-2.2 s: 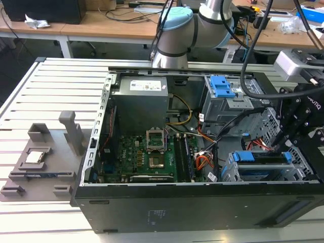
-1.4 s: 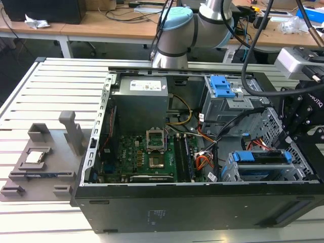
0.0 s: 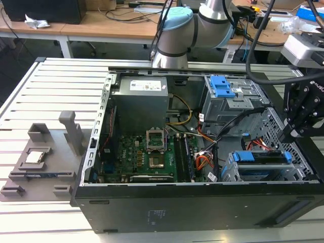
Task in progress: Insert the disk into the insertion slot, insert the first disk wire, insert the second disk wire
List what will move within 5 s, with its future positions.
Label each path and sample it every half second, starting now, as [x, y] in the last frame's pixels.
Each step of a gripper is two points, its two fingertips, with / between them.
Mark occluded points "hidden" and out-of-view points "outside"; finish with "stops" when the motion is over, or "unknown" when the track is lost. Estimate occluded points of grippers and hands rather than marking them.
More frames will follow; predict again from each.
gripper: [287, 137]/[287, 137] [288, 135]/[288, 135] [288, 135]/[288, 135] [288, 135]/[288, 135] [284, 135]/[284, 136] [279, 135]/[279, 136] [274, 134]/[275, 134] [266, 133]/[266, 133] [259, 134]/[259, 134] stops

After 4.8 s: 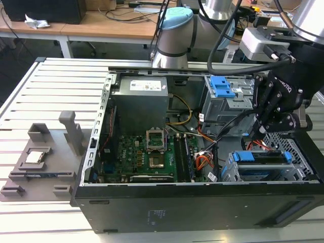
gripper: [258, 134]/[258, 134] [255, 129]/[261, 139] [250, 126]/[256, 136] [246, 125]/[252, 135] [246, 129]/[251, 138] [247, 133]/[253, 142] [247, 134]/[252, 142] [249, 137]/[250, 139] [250, 137]/[251, 139] [255, 135]/[256, 137] [258, 141]/[259, 143]

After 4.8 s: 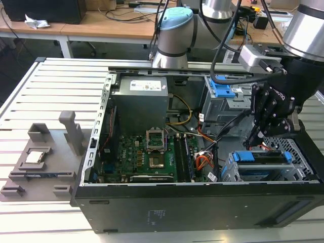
disk data cable with blue connector: [246, 143] [248, 146] [250, 148] [252, 150] [253, 151] [254, 153] stops
gripper: [256, 138]/[258, 140] [260, 145]/[261, 147] [264, 153]/[265, 155] [265, 154]/[266, 157] [265, 155]/[266, 157] [266, 158]/[268, 160] [267, 160]/[269, 162] [268, 160]/[269, 162] [269, 158]/[270, 160] stops

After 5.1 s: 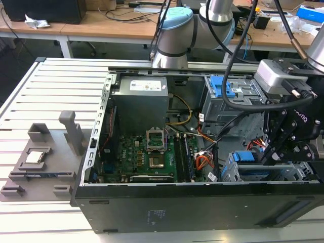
gripper: [270, 158]/[271, 160] [267, 152]/[269, 154] [269, 149]/[271, 151] stops

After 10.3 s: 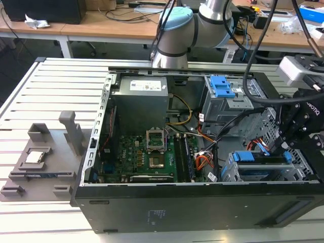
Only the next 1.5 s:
gripper: [278, 147]/[279, 148] [278, 149]/[278, 149] [282, 143]/[282, 143] [288, 135]/[288, 136]

